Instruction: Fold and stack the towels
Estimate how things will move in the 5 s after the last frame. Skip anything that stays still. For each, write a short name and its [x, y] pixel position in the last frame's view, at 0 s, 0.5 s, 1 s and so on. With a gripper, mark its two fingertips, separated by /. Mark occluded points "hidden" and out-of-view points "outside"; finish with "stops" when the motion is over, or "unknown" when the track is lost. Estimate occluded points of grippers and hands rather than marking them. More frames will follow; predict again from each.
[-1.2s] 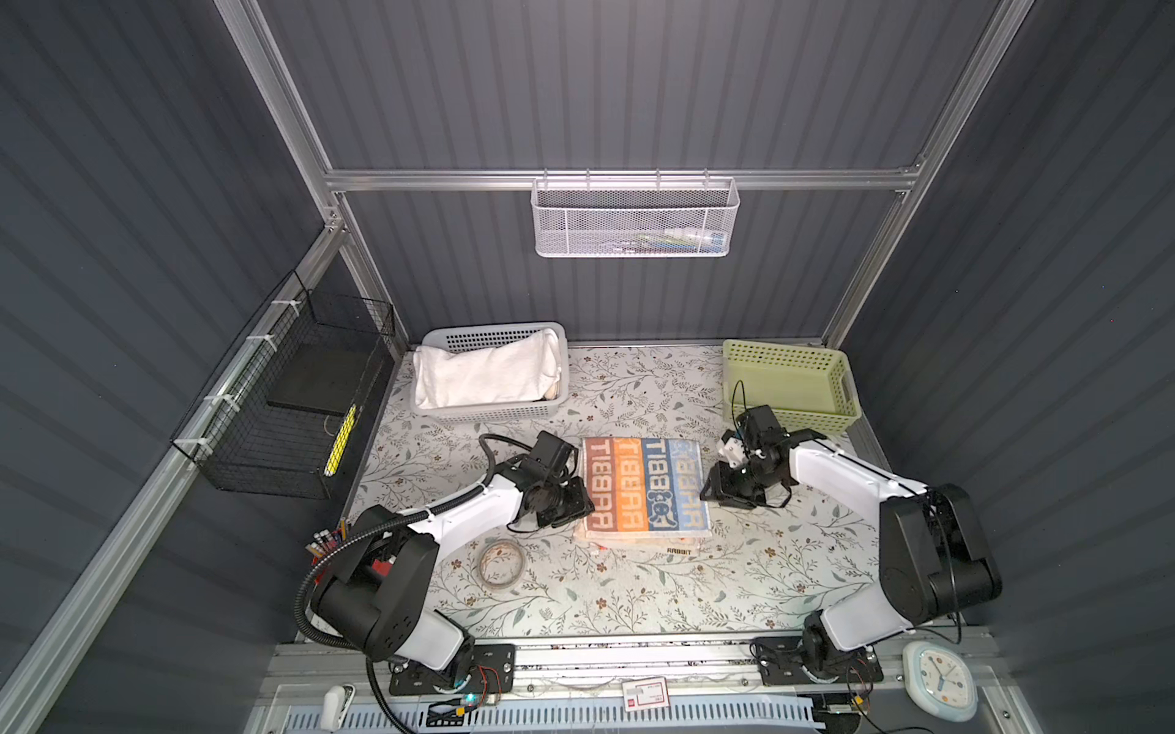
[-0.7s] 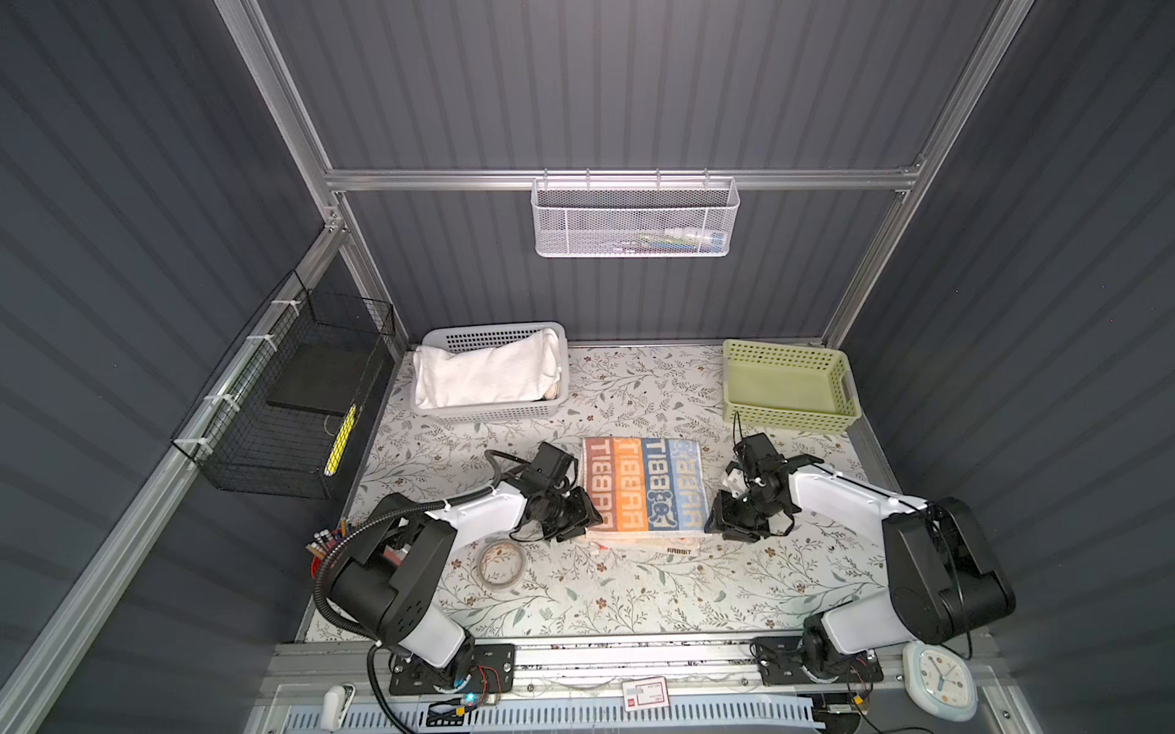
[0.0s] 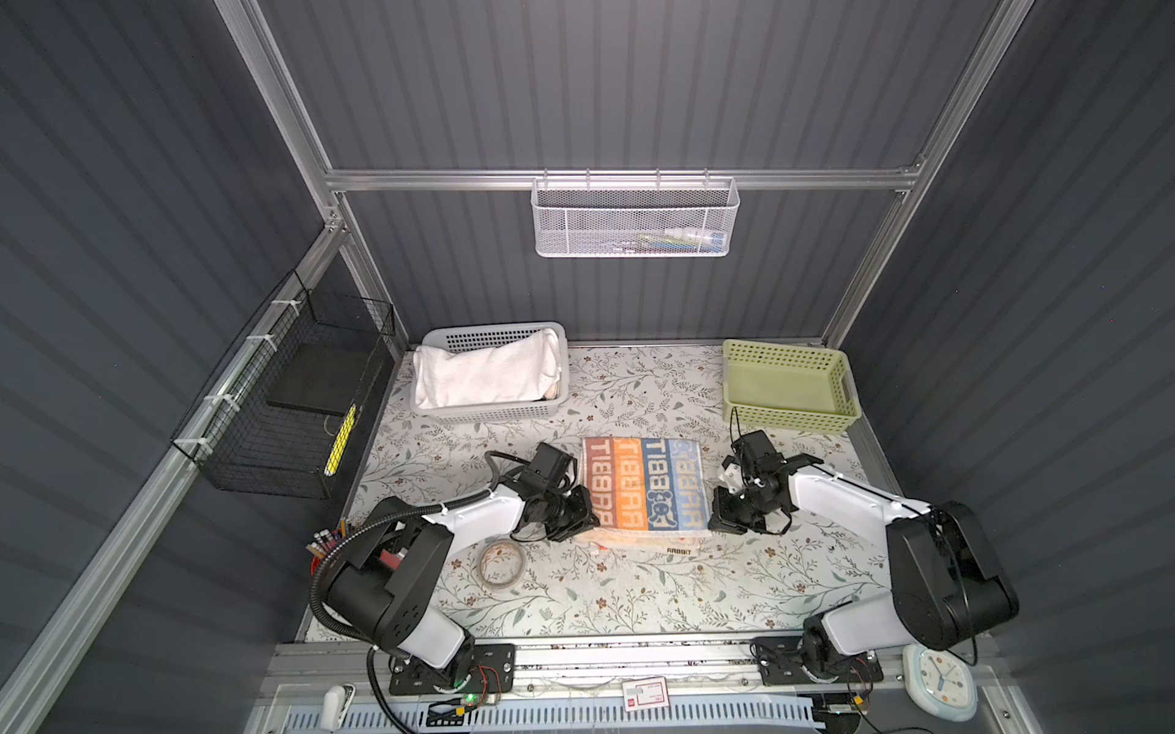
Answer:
robot's left gripper: [598, 521]/[598, 521] [597, 521]/[598, 521] [591, 503]/[591, 502] [572, 526]/[581, 522] [572, 460]/[589, 456] [575, 444]/[593, 443] [591, 440]/[592, 440] [593, 434]/[593, 434] [573, 493]/[581, 494] [564, 508]/[580, 505] [579, 513]/[594, 504]
robot's right gripper: [709, 528]/[710, 528] [698, 532]/[705, 534] [704, 520]/[704, 520] [694, 546]/[708, 549] [690, 469]/[711, 474] [680, 454]/[697, 458] [688, 454]/[688, 454] [694, 439]/[695, 439] [697, 494]/[707, 494] [697, 515]/[714, 519] [691, 521]/[707, 525]

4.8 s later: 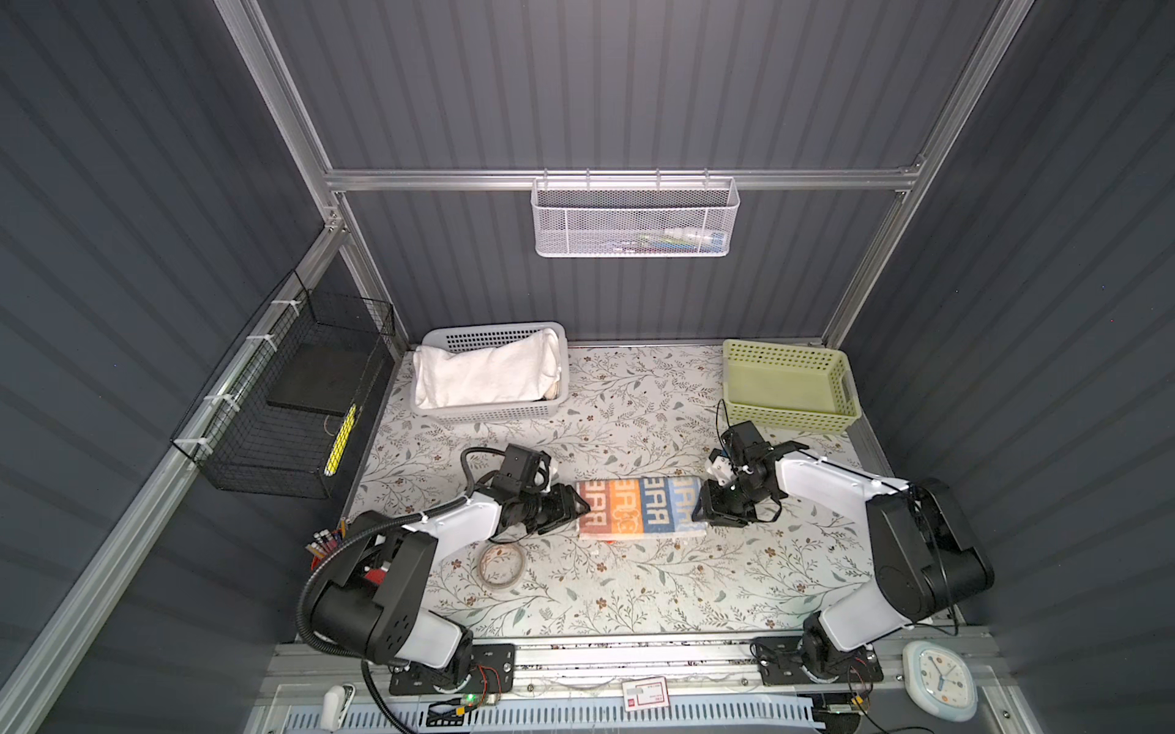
striped towel with lettering: [641, 506] [648, 503] [626, 422] [569, 369] [520, 342] [502, 364] stops
robot's left gripper: [570, 515]/[588, 507] [596, 497]/[596, 497] [598, 397]/[598, 397] [552, 339]/[553, 339] [487, 313]/[488, 313] [442, 323]/[476, 326] [448, 331]/[485, 337] [445, 419]/[492, 421] [436, 460]/[482, 453] [439, 450]/[483, 444] [451, 454]/[492, 449]
robot's right gripper: [693, 519]/[709, 523] [694, 505]/[711, 507] [696, 486]/[713, 487] [673, 457]/[688, 459] [662, 452]/[677, 454] [659, 440]/[675, 441] [700, 404]/[733, 400] [747, 432]/[798, 430] [772, 454]/[821, 463] [774, 447]/[820, 456] [771, 426]/[817, 433]

